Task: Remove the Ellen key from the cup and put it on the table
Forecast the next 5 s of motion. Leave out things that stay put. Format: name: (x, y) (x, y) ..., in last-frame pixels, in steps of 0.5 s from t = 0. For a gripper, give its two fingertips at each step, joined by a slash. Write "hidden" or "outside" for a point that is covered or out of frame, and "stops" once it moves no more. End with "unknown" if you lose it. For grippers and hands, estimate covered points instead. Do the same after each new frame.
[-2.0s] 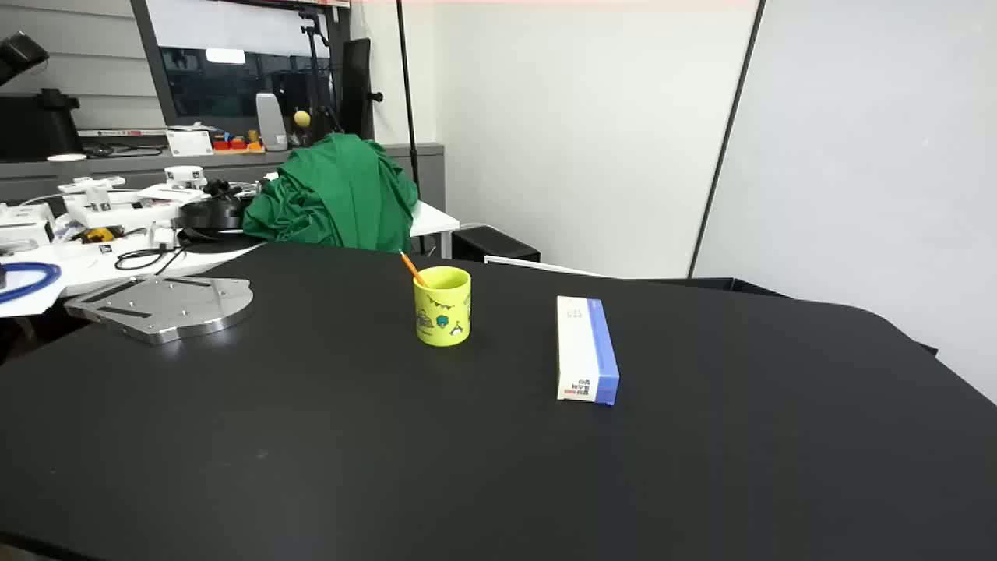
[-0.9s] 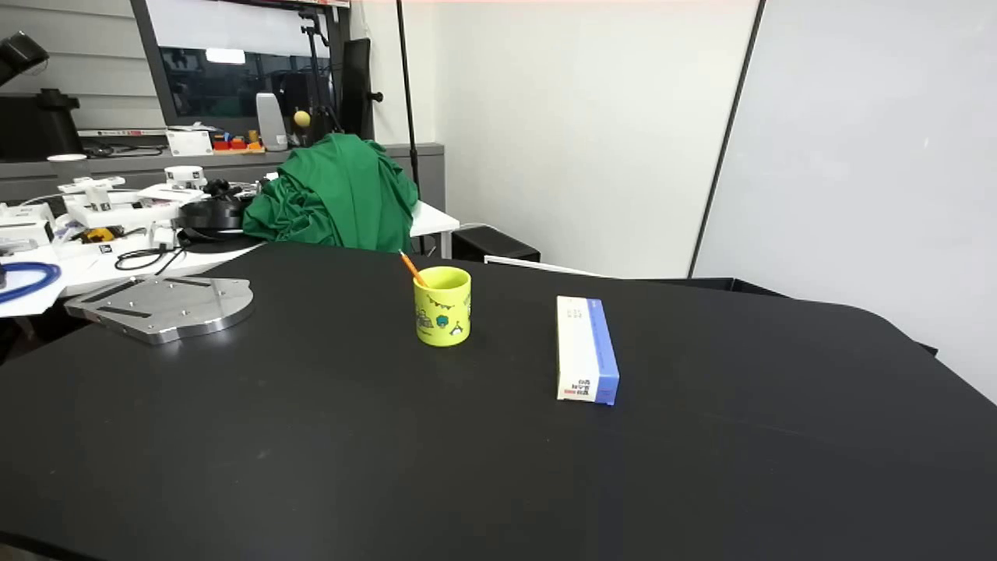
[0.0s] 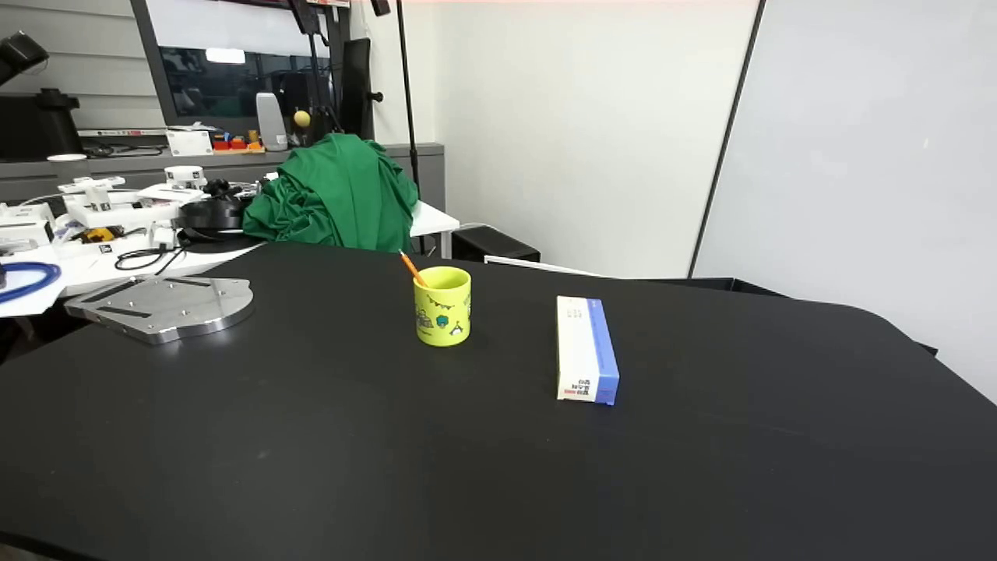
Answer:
gripper: (381, 14)/(314, 30) (400, 97)/(347, 118) (415, 170)/(371, 185) (424, 213)/(382, 225) (429, 237)/(388, 248) (440, 248)/(400, 259) (442, 253)/(402, 265) (436, 259)/(402, 269) (426, 267)/(414, 271) (424, 270)/(415, 272) (430, 269)/(403, 275)

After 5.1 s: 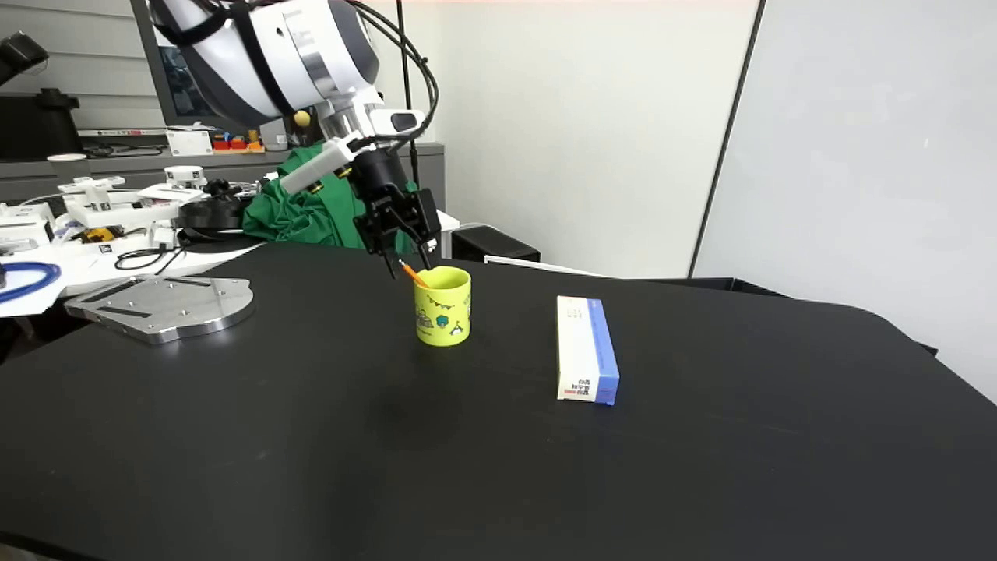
orange Allen key: (428, 293) (428, 293) (422, 264) (415, 234) (403, 212) (352, 246) (301, 280) (265, 313) (265, 339) (279, 345) (307, 329)
gripper: (431, 267)/(401, 275) (427, 273)/(405, 278) (415, 278)/(411, 279) (407, 232)/(403, 233) (383, 167)/(379, 167) (360, 187)/(355, 188) (297, 239)/(291, 237) (271, 273)/(264, 270) (279, 299)/(272, 296) (299, 313)/(292, 311) (332, 289)/(324, 288)

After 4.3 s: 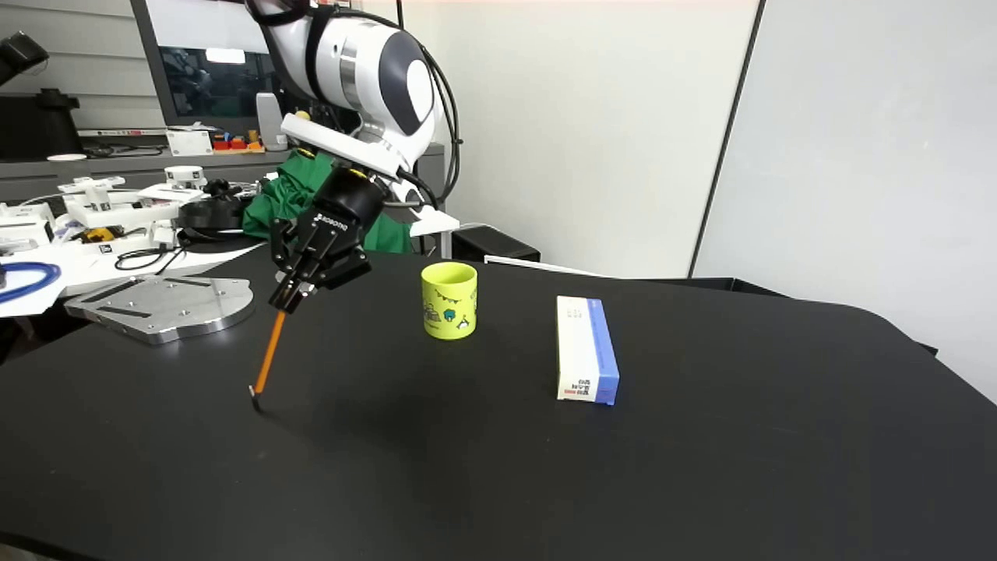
orange Allen key: (269, 351) (297, 334) (325, 318) (346, 309) (341, 327) (339, 357) (352, 362) (358, 356) (364, 353) stops
gripper: (285, 310)/(278, 307) (323, 298)/(316, 296) (337, 283)/(330, 282) (344, 281)/(337, 281) (333, 314)/(325, 314) (326, 376)/(319, 376) (345, 395)/(337, 395) (352, 385)/(345, 385) (359, 375)/(352, 375) (382, 368)/(344, 368) (353, 319)/(292, 314)

